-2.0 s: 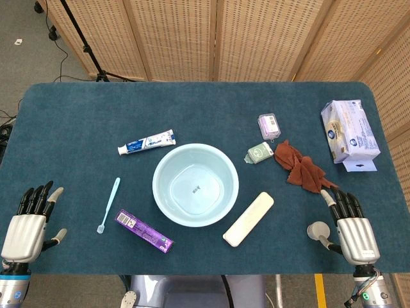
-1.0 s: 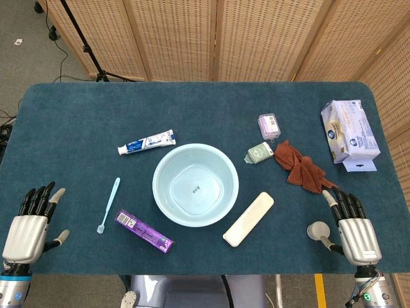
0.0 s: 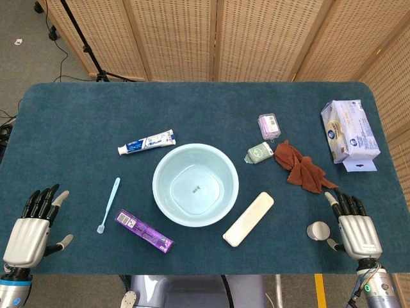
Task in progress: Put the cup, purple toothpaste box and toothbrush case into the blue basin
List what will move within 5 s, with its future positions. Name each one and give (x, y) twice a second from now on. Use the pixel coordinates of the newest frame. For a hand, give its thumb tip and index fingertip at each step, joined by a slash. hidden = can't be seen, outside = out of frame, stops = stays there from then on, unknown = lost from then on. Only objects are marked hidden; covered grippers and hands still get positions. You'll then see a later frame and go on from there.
small white cup: (318, 231) (318, 231) (318, 231) (318, 231) (318, 231) (319, 232) (320, 233) (321, 231) (317, 228) (303, 218) (285, 207)
right robot hand: (328, 240)/(325, 193) (325, 242)/(320, 201) (319, 244)/(313, 209) (319, 243)/(314, 210) (321, 242)/(317, 215) (321, 243)/(318, 221) (321, 243)/(319, 223) (322, 241)/(320, 221) (318, 238)/(316, 218) (306, 228)/(302, 207) (288, 218)/(282, 196)

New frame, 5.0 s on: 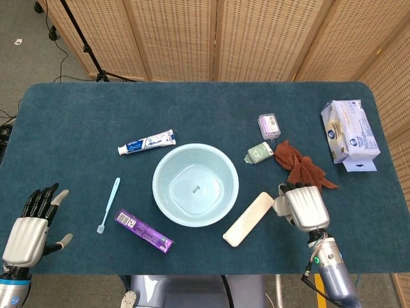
small white cup: (284, 206) (261, 201) (237, 202) (222, 206) (213, 210) (204, 205) (199, 194) stops
left robot hand: (71, 234)/(68, 190) (73, 236)/(69, 191) (74, 237)/(70, 192) (73, 237)/(69, 192) (72, 237)/(69, 192) (72, 237)/(69, 192) (72, 236)/(68, 191) (73, 236)/(69, 191) (78, 239)/(76, 195) (81, 240)/(81, 196) (81, 240)/(82, 196)
right robot hand: (287, 217)/(281, 196) (264, 212)/(257, 191) (242, 213)/(232, 192) (227, 217)/(216, 195) (221, 221)/(209, 200) (219, 219)/(205, 193) (224, 216)/(210, 185) (253, 209)/(241, 174) (283, 221)/(274, 181) (308, 236)/(304, 192) (312, 236)/(310, 193)

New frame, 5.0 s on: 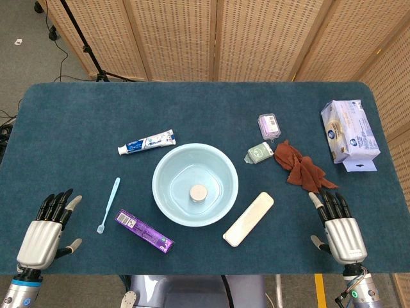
purple toothpaste box: (144, 231) (144, 231) (144, 231) (144, 232) (145, 233) (145, 231) (142, 221) (144, 205) (168, 186) (180, 187) (179, 184)
left robot hand: (81, 239)/(81, 196) (86, 242)/(89, 198) (104, 235)/(113, 193) (120, 235)/(132, 200) (132, 238)/(142, 217) (136, 237)/(145, 222) (133, 227)/(138, 212) (133, 212)/(138, 195) (158, 194)/(163, 177) (172, 194)/(176, 178) (174, 199)/(183, 162)
right robot hand: (312, 236)/(309, 193) (317, 235)/(316, 192) (318, 234)/(318, 190) (320, 232)/(321, 189) (321, 231)/(324, 188) (322, 231)/(326, 187) (322, 231)/(326, 187) (321, 232)/(325, 188) (323, 231)/(328, 187) stops

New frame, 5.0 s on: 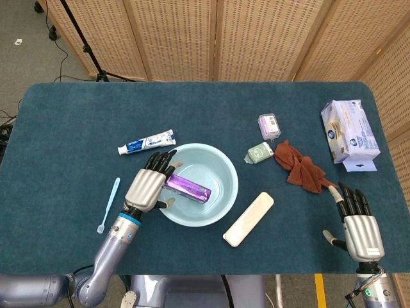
left robot hand: (174, 199)/(183, 162) (169, 197)/(178, 157) (154, 200)/(163, 161) (143, 208)/(152, 170) (121, 224)/(129, 185) (96, 237)/(99, 198) (90, 242)/(92, 203) (90, 242)/(91, 203) (88, 243)/(88, 203) stops
right robot hand: (324, 230)/(329, 186) (324, 231)/(330, 186) (324, 232)/(329, 187) (325, 232)/(331, 186) (323, 233)/(329, 188) (320, 234)/(323, 190) (311, 238)/(310, 194) (291, 241)/(282, 203) (272, 251)/(258, 215) (259, 251)/(244, 216) (248, 245)/(233, 213)

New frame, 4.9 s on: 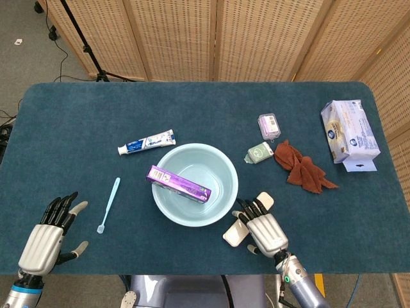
cream toothbrush case: (249, 219) (249, 219) (250, 221) (253, 221) (259, 213) (256, 206) (247, 202) (242, 192) (233, 190) (220, 198) (220, 204)
right robot hand: (249, 246)/(233, 212) (247, 244)/(233, 216) (247, 244)/(236, 223) (249, 242)/(240, 221) (254, 233)/(247, 212) (258, 226)/(248, 205) (254, 223)/(245, 198) (250, 216)/(242, 191) (243, 216)/(232, 191) (231, 224)/(220, 197) (230, 228)/(217, 197)

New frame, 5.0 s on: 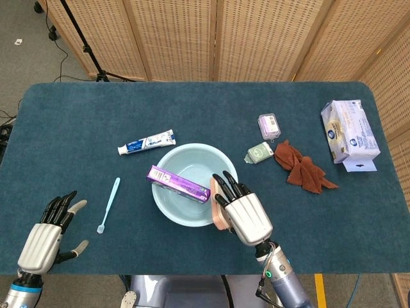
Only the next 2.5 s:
left robot hand: (88, 241)/(86, 201) (88, 241)/(86, 201) (88, 241)/(87, 201) (85, 237)/(82, 198) (81, 232)/(78, 193) (66, 223)/(59, 183)
right robot hand: (230, 228)/(217, 197) (227, 218)/(210, 178) (246, 203)/(233, 162) (281, 214)/(275, 172) (319, 228)/(319, 185) (335, 229)/(339, 186)

